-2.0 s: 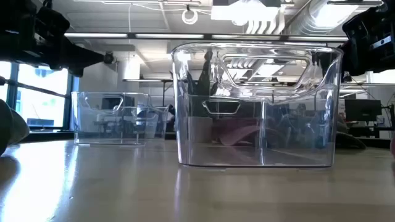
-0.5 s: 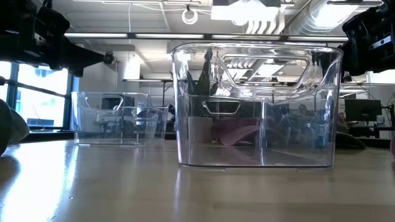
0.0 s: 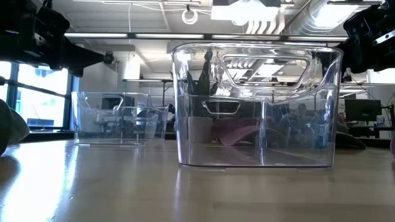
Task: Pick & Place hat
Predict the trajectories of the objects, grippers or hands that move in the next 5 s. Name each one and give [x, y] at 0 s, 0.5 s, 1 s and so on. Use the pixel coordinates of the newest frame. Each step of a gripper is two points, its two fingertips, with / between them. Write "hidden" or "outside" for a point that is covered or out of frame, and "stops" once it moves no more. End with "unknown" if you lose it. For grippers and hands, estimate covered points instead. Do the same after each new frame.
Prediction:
robot's right gripper: [311, 55]/[311, 55] [305, 55]/[305, 55] [314, 20]/[314, 20] [312, 44]/[312, 44] [342, 17]/[342, 17] outside outside outside outside outside outside

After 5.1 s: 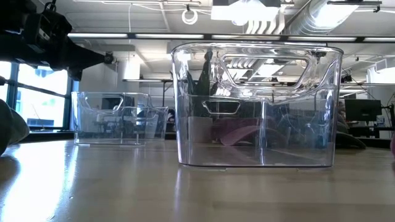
maroon baseball cap: [393, 146] [391, 144] [382, 134] [381, 134] [381, 134] [381, 134] [380, 134] [379, 133] [375, 130] [373, 127] [372, 125]
robot's left gripper: [105, 62]/[105, 62] [105, 61]/[105, 61] [105, 60]/[105, 60] [105, 52]/[105, 52] stops

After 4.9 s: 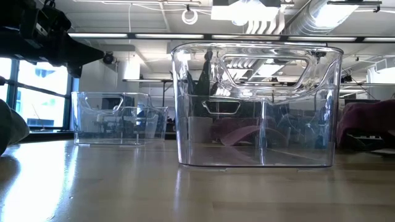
maroon baseball cap: [372, 125] [372, 125] [372, 125] [372, 122] [369, 128] [368, 132] [368, 126] [366, 121] [343, 88] [250, 27] [203, 7]
clear plastic bin: [257, 104] [257, 104] [257, 104] [257, 104] [257, 104] [257, 104] [257, 104] [230, 103] [223, 103] stops
robot's left gripper: [104, 54]/[104, 54] [104, 54]/[104, 54] [102, 53]/[102, 53] [102, 53]/[102, 53] [102, 53]/[102, 53] [102, 54]/[102, 54] [102, 54]/[102, 54] [103, 50]/[103, 50] [103, 50]/[103, 50] [103, 49]/[103, 49] [97, 9]/[97, 9]
robot's right gripper: outside outside outside outside outside outside outside outside [374, 46]/[374, 46] outside/[279, 0] outside

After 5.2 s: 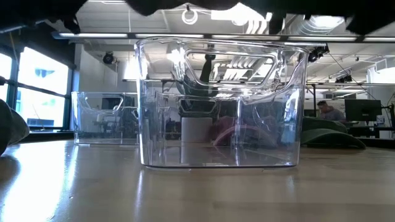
maroon baseball cap: [188, 2] [197, 15] [204, 26] [205, 38] [204, 43] [205, 39] [208, 30] [207, 33] [206, 33] [206, 31] [205, 37]
robot's left gripper: outside [151, 22]/[151, 22] [178, 11]/[178, 11] [176, 47]/[176, 47] [154, 36]/[154, 36] [177, 41]/[177, 41] [197, 38]/[197, 38] [187, 26]/[187, 26] [162, 59]/[162, 59] [190, 38]/[190, 38] [191, 44]/[191, 44]
robot's right gripper: outside [235, 28]/[236, 29] [233, 38]/[233, 38] [237, 54]/[238, 54] [237, 57]/[238, 57] [236, 53]/[236, 54] [232, 38]/[232, 38] [236, 51]/[236, 51] [235, 47]/[235, 48] [233, 43]/[233, 43] [234, 51]/[234, 51]

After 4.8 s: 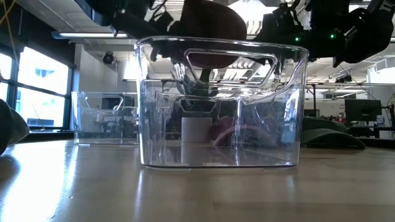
maroon baseball cap: [205, 35] [206, 41] [205, 39] [204, 35] [202, 37] [199, 39] [198, 38] [196, 40] [192, 44] [182, 28] [175, 23]
robot's left gripper: [187, 56]/[187, 56] [171, 51]/[171, 51] [192, 33]/[192, 33] [193, 37]/[193, 37] [186, 42]/[188, 42] [158, 45]/[159, 43] [149, 42]/[148, 42] [168, 45]/[166, 42] [177, 29]/[177, 30] outside outside
robot's right gripper: [234, 49]/[234, 49] [235, 54]/[235, 55] [231, 50]/[232, 51] [230, 48]/[230, 48] [230, 49]/[230, 49] [230, 52]/[230, 52] [230, 52]/[230, 53] [230, 51]/[230, 51] [232, 67]/[234, 70] [255, 13]/[253, 24] outside/[210, 6]

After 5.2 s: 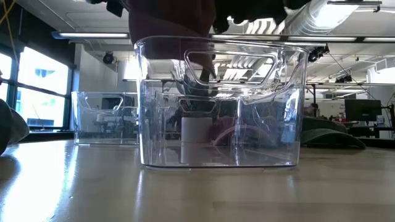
maroon baseball cap: [172, 22] [172, 24] [174, 31] [185, 40] [200, 54] [198, 58] [199, 78] [202, 93] [201, 92] [199, 91] [198, 84]
robot's left gripper: outside outside outside outside [186, 5]/[184, 7] outside [160, 11]/[160, 11] [169, 58]/[169, 58] [191, 30]/[188, 32] [199, 46]/[193, 41] [197, 24]/[197, 23]
robot's right gripper: [208, 1]/[196, 14] outside/[188, 3] outside [199, 17]/[198, 18] [218, 11]/[218, 12] [210, 19]/[210, 20] [219, 47]/[219, 47] [222, 53]/[222, 54] [234, 30]/[230, 37] [238, 21]/[233, 31] [235, 13]/[225, 24]

